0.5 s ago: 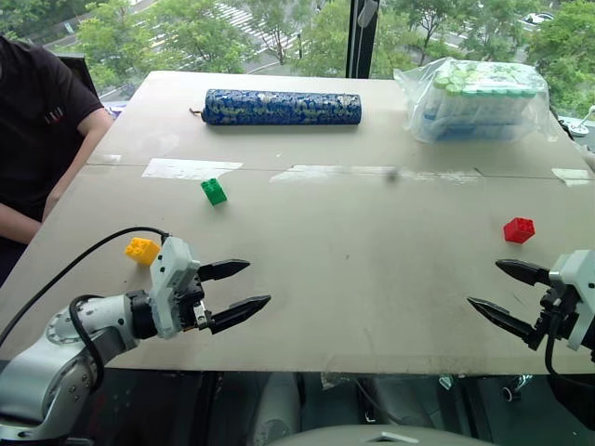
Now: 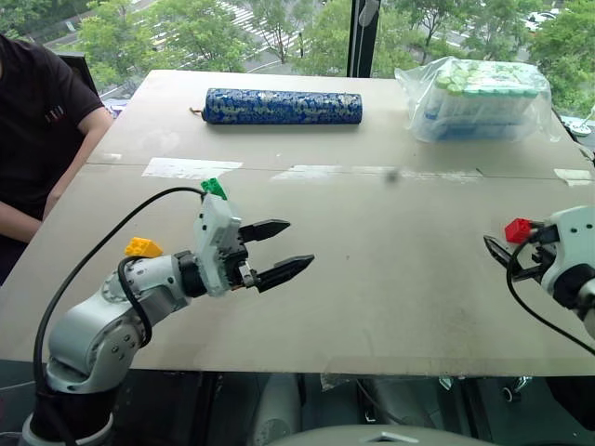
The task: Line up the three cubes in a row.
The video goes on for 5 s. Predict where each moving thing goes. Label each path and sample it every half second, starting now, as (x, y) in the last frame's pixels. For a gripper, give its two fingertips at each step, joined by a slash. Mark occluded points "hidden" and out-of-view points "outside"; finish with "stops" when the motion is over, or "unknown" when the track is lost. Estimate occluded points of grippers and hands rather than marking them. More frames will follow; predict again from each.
red cube: (519, 230) (479, 222) (439, 214) (391, 222) (376, 231) (377, 233) stops
green cube: (214, 191) (207, 194) (200, 196) (206, 194) (206, 194) (211, 192) (213, 191) (232, 191) (263, 191) (294, 212) (308, 223)
yellow cube: (143, 251) (136, 255) (130, 259) (136, 256) (135, 257) (140, 253) (143, 250) stops
left gripper: (290, 224)/(314, 256) (296, 232)/(318, 270) (303, 240)/(322, 283) (282, 256)/(301, 301) (269, 261)/(291, 305) (230, 231)/(265, 257) (199, 198)/(229, 201) (218, 189)/(245, 187) (256, 189)/(282, 192) (295, 206)/(312, 223) (314, 213)/(323, 236)
right gripper: (523, 223)/(483, 236) (481, 212)/(453, 227) (438, 202)/(422, 217) (385, 210)/(380, 231) (369, 218)/(367, 241) (369, 202)/(369, 240) (383, 191)/(369, 241) (402, 198)/(382, 248) (421, 207)/(398, 256) (438, 233)/(414, 278) (447, 238)/(420, 285)

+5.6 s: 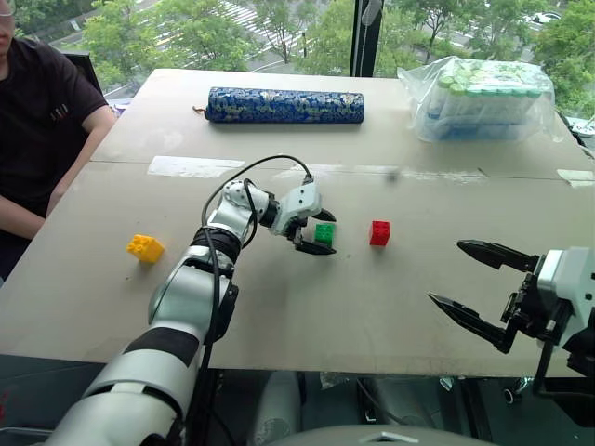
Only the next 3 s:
yellow cube: (145, 248) (135, 254) (146, 247) (175, 243) (247, 233) (274, 233) (274, 235)
left gripper: (337, 220)/(337, 252) (230, 220)/(252, 242) (125, 246)/(167, 247) (158, 239)/(188, 247) (243, 226)/(255, 245) (273, 223)/(279, 246) (273, 224)/(278, 247)
right gripper: (456, 243)/(428, 294) (421, 231)/(401, 289) (382, 224)/(373, 286) (383, 226)/(374, 287) (400, 228)/(385, 285) (419, 235)/(400, 290) (427, 239)/(406, 294)

